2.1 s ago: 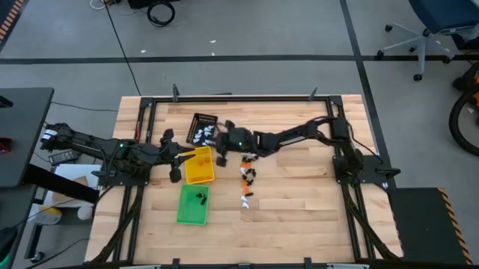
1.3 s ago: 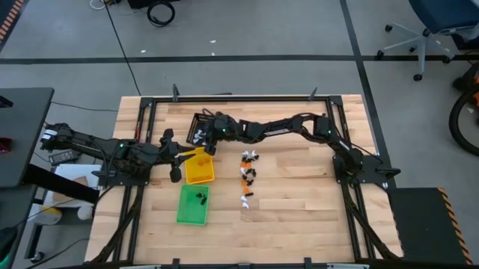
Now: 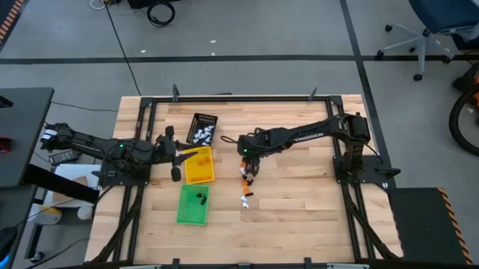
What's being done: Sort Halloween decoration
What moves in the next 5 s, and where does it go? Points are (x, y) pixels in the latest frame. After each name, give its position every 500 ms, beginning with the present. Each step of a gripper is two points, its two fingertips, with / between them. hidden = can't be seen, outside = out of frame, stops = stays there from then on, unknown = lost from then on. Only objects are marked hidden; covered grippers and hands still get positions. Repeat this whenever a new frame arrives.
small black figure: hidden (252, 172) (252, 172) (252, 172) (251, 171) hidden hidden (198, 196) stops
robot's right gripper: (248, 158)/(250, 149) (257, 161)/(258, 153) (256, 163)/(257, 154) (255, 162)/(256, 159) (257, 161)/(257, 160) (242, 164)/(243, 162) (221, 172)/(221, 170) (203, 197)/(203, 195) (196, 203)/(195, 196) (198, 202)/(196, 193) (218, 189)/(218, 180)

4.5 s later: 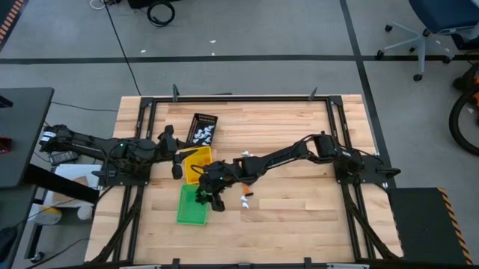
robot's right gripper: (198, 202)/(196, 193) (218, 189)/(218, 180) (250, 186)/(251, 177) (254, 177)/(257, 169) (254, 175)/(257, 168) (254, 173)/(255, 170) (253, 172)/(254, 171) (236, 186)/(236, 185) (203, 199)/(203, 198) (201, 200)/(201, 197) (208, 196)/(207, 189)

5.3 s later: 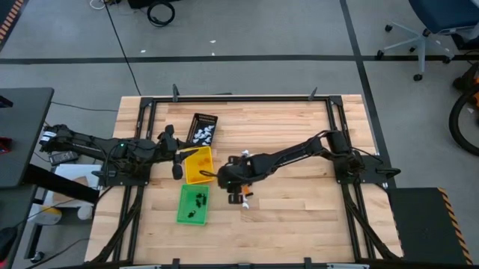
small black figure: hidden hidden hidden hidden hidden (222, 193) (207, 196) (194, 197) (190, 195) stops
robot's right gripper: (225, 187)/(225, 179) (250, 185)/(250, 176) (250, 186)/(250, 178) (253, 186)/(252, 181) (252, 184)/(252, 183) (238, 188)/(238, 187) (213, 196)/(213, 195) (197, 202)/(195, 197) (199, 199)/(197, 191) (230, 193)/(230, 186) (244, 189)/(244, 182)

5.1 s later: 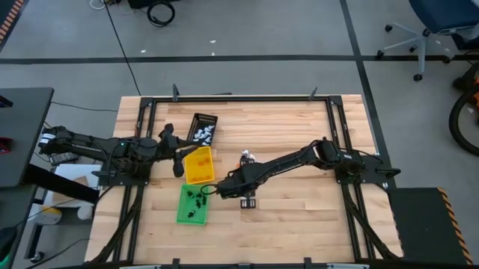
small black figure: hidden hidden hidden hidden hidden hidden hidden (198, 202) (199, 215) stops
robot's right gripper: (246, 188)/(246, 181) (249, 186)/(249, 178) (254, 187)/(253, 180) (254, 195)/(254, 188) (253, 199)/(252, 191) (251, 194)/(251, 193) (225, 202)/(225, 200) (199, 204)/(199, 201) (199, 204)/(197, 198) (218, 194)/(217, 186) (245, 190)/(245, 181)

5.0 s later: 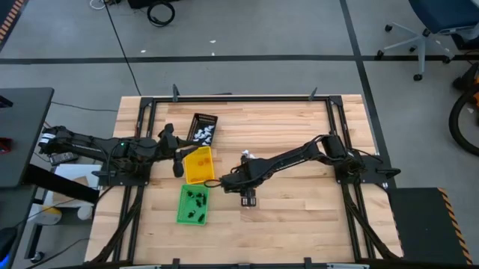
robot's right gripper: (245, 190)/(245, 181) (246, 194)/(247, 185) (247, 191)/(247, 186) (246, 186)/(246, 182) (211, 184)/(211, 179) (200, 174)/(200, 167) (218, 163)/(220, 154) (234, 169)/(235, 160) (237, 169)/(238, 161) (238, 170)/(238, 163) (235, 168)/(236, 166)

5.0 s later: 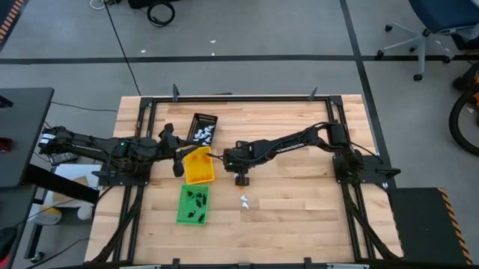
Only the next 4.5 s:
small orange pumpkin: hidden hidden hidden hidden hidden (202, 171) (198, 163) (194, 158) stops
robot's right gripper: (235, 168)/(236, 166) (233, 170)/(233, 169) (231, 173)/(232, 165) (232, 173)/(233, 168) (224, 174)/(224, 169) (201, 176)/(201, 170) (209, 170)/(209, 161) (241, 164)/(242, 156) (250, 160)/(253, 152) (251, 159)/(253, 153)

